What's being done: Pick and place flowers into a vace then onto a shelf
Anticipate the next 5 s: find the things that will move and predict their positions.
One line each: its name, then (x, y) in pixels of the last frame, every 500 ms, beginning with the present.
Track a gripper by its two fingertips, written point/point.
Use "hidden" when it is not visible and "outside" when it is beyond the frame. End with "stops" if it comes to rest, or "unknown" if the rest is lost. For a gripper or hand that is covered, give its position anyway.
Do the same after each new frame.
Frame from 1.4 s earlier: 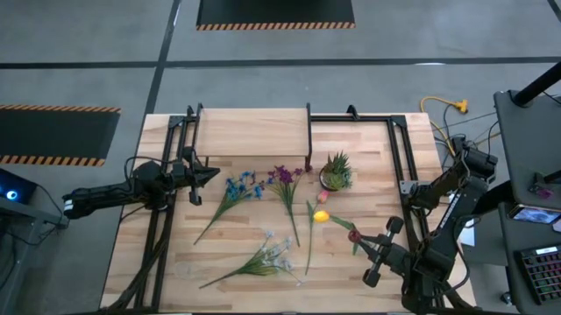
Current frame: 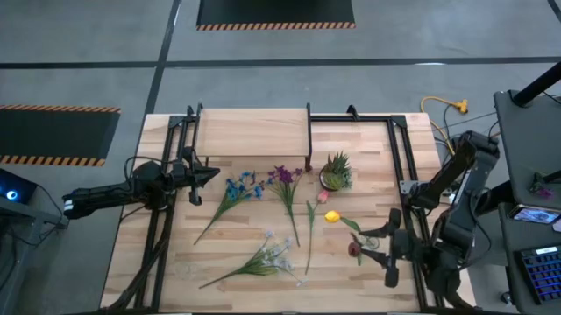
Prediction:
robot's right gripper: (357, 248)/(359, 235) (364, 254)/(363, 240) (372, 259)/(371, 245) (381, 251)/(380, 239) (368, 231)/(367, 224) (348, 199)/(347, 197) (344, 183)/(344, 182) (364, 186)/(363, 184) (364, 189)/(364, 188) (358, 195)/(358, 194) (363, 193)/(362, 192)

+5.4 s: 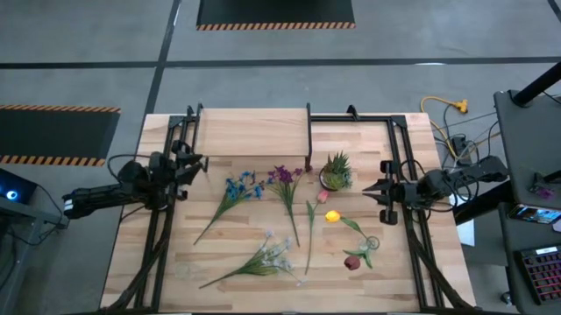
robot's left gripper: (205, 157)/(204, 164) (210, 156)/(209, 170) (237, 151)/(236, 165) (266, 161)/(270, 172) (282, 183)/(288, 194) (290, 192)/(299, 200) (308, 199)/(317, 209) (302, 206)/(312, 214) (304, 210)/(314, 217) stops
robot's right gripper: (363, 193)/(363, 192) (361, 192)/(361, 191) (361, 190)/(361, 189) (360, 181)/(360, 180) (362, 170)/(362, 169) (372, 161)/(372, 160) (376, 153)/(376, 152) (379, 148)/(380, 147) stops

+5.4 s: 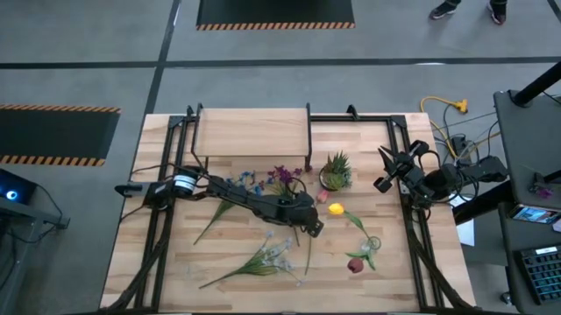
pink tulip: (313, 223) (309, 222) (308, 214) (310, 203) (314, 193) (317, 186) (321, 180) (303, 195) (299, 201) stops
robot's left gripper: (307, 210)/(316, 217) (308, 211)/(310, 212) (310, 207)/(310, 207) (311, 192)/(311, 192) (310, 183)/(310, 183) (314, 175)/(314, 175) (313, 166)/(313, 166) (319, 161)/(319, 161) (305, 180)/(305, 181) (304, 187)/(303, 201) (308, 194)/(305, 206)
robot's right gripper: (378, 148)/(379, 147) (378, 148)/(379, 147) (379, 148)/(379, 147) (381, 146)/(382, 145) (380, 147)/(381, 146) (377, 150)/(378, 149) (376, 154)/(381, 145) (370, 167)/(374, 154) (369, 165)/(373, 152) (367, 167)/(371, 154) (365, 170)/(368, 157)

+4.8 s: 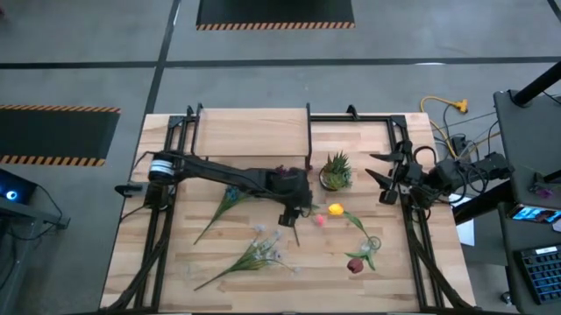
pink tulip: (299, 202) (299, 202) (300, 201) (303, 197) (305, 191) (311, 173) (321, 163) (325, 163) (328, 166) (330, 168) (335, 166)
robot's left gripper: (308, 195)/(305, 208) (306, 195)/(304, 207) (306, 198)/(305, 205) (306, 201)/(306, 201) (310, 191)/(310, 191) (308, 166)/(308, 166) (321, 151)/(321, 151) (326, 157)/(326, 157) (326, 157)/(326, 157) (327, 162)/(327, 162) (326, 162)/(326, 162)
robot's right gripper: (365, 169)/(369, 156) (365, 170)/(368, 157) (365, 170)/(368, 157) (364, 170)/(368, 157) (364, 170)/(368, 158) (365, 170)/(369, 157) (372, 176)/(373, 162) (348, 175)/(350, 161) (320, 173)/(323, 154) (316, 172)/(318, 155) (312, 166)/(312, 161)

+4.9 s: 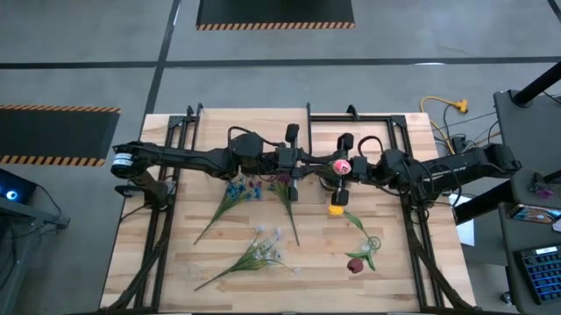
pink tulip: (330, 168) (355, 158) (379, 148) (397, 145) (403, 152) (415, 155) (421, 159) (411, 167) (408, 182) (400, 197) (400, 201)
robot's left gripper: (326, 162)/(326, 162) (317, 154)/(317, 162) (265, 162)/(265, 170) (230, 170)/(230, 177) (219, 171)/(219, 177) stops
robot's right gripper: (311, 168)/(312, 160) (323, 156)/(323, 156) (361, 147)/(361, 147) (382, 147)/(382, 147) (383, 159)/(383, 159) (394, 159)/(394, 159) (394, 175)/(394, 175) (391, 179)/(391, 179) (394, 196)/(394, 196) (389, 202)/(389, 202) (386, 211)/(386, 211)

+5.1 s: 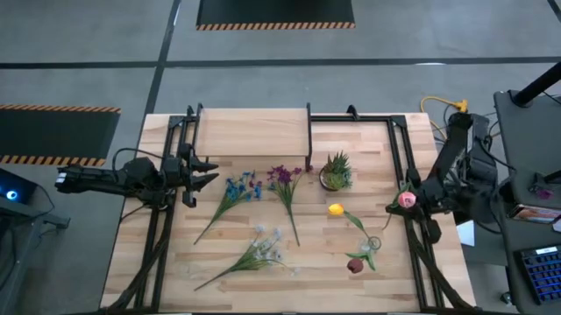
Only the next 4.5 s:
pink tulip: (400, 201) (392, 219) (389, 221) (383, 225) (377, 228) (373, 229) (370, 229) (365, 226) stops
dark red tulip: (362, 259) (362, 259) (362, 259) (364, 260) (366, 261) (370, 263) stops
robot's right gripper: (387, 211)/(387, 211) (379, 222)/(379, 222) (376, 224)/(376, 224) (371, 232)/(371, 232) (368, 228)/(368, 228) (368, 228)/(368, 228) (369, 236)/(369, 230) (379, 244)/(378, 234) (391, 233)/(388, 225) (409, 223)/(407, 218)

